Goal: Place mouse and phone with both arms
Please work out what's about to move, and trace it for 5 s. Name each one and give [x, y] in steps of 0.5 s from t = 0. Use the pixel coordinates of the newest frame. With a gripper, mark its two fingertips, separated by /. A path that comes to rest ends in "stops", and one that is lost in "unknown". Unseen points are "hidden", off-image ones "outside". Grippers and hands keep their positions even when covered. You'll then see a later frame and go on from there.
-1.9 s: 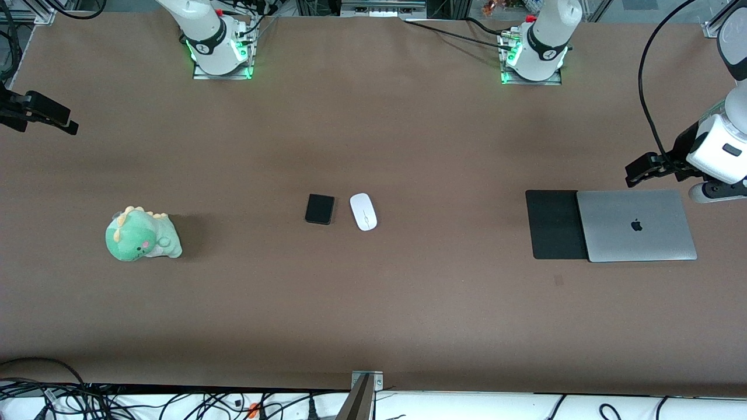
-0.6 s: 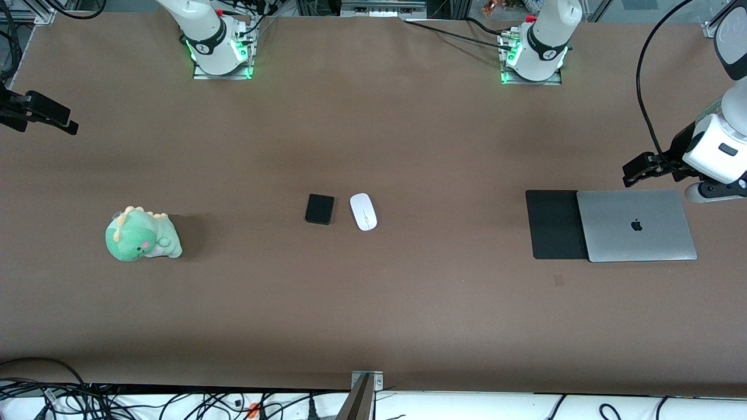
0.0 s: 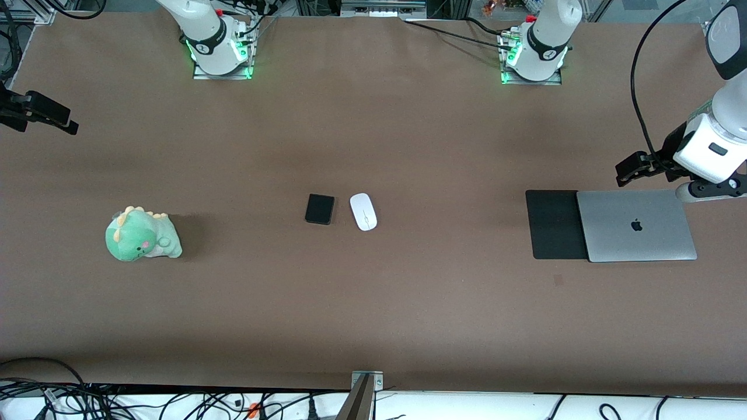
robot's left gripper: [620, 182]/[666, 177] [615, 181]/[661, 177] [603, 180]/[649, 177] [604, 180]/[650, 177] [604, 181]/[650, 177] [604, 181]/[650, 177] [537, 200]/[577, 194] [438, 212]/[472, 203] [368, 207]/[399, 197] [350, 208]/[379, 198] [350, 212]/[378, 202]
robot's right gripper: [27, 127]/[74, 130] [28, 127]/[75, 130] [28, 127]/[75, 130] [28, 127]/[75, 130] [28, 127]/[75, 130] [28, 127]/[75, 130] [28, 127]/[75, 130] [29, 126]/[76, 129] [30, 125]/[77, 127] [31, 124]/[78, 126] [45, 122]/[90, 124]

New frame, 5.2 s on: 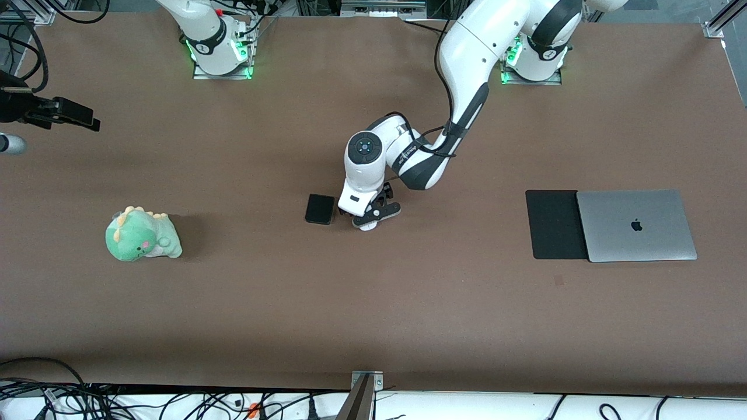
white computer mouse: [363, 211] [368, 216] [374, 221] [393, 229] [462, 248] [513, 251] [542, 232] [555, 221] [549, 223] stops
small black phone: [320, 209] [320, 209] [320, 209] [320, 209] [320, 209] [320, 209] [320, 209] [320, 209] [320, 209] [320, 209] [293, 218]
robot's left gripper: [350, 212]/[378, 202] [350, 211]/[378, 201] [356, 213]/[374, 206] [374, 231]/[393, 223] [442, 259]/[463, 249] [517, 247]/[539, 240] [547, 228]/[569, 225] [543, 216]/[563, 215] [536, 223]/[559, 221] [563, 226]/[598, 224] [610, 198]/[653, 196]
robot's right gripper: [53, 125]/[97, 127] [65, 128]/[108, 130] [84, 135]/[124, 136] [105, 141]/[143, 141] [151, 164]/[187, 169] [227, 191]/[261, 198] [286, 207]/[316, 213] [300, 208]/[330, 212] [305, 209]/[333, 213] [307, 210]/[331, 213] [290, 212]/[315, 215]

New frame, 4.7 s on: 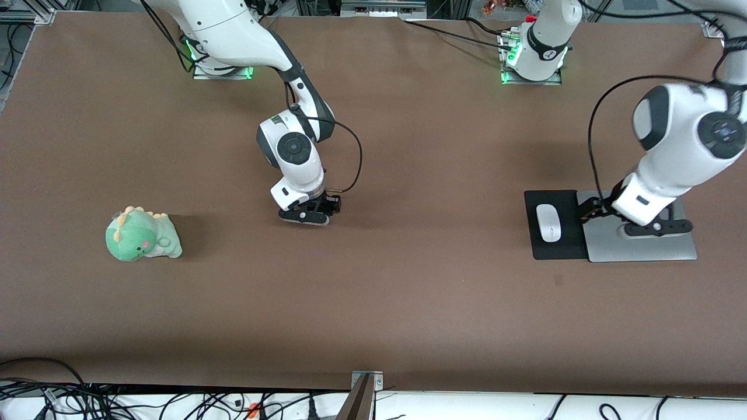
small black phone: [320, 209] [276, 224] [242, 233] [225, 236] stops
robot's left gripper: [584, 219]/[622, 217] [624, 182]/[670, 180] [641, 159]/[691, 159] stops
robot's right gripper: [306, 210]/[330, 213] [270, 220]/[296, 221] [227, 238]/[253, 238] [206, 240]/[231, 238] [205, 241]/[235, 238] [202, 239]/[233, 236] [188, 233]/[220, 231] [128, 198]/[162, 193] [61, 156]/[106, 150] [50, 149]/[98, 145] [41, 149]/[90, 144]

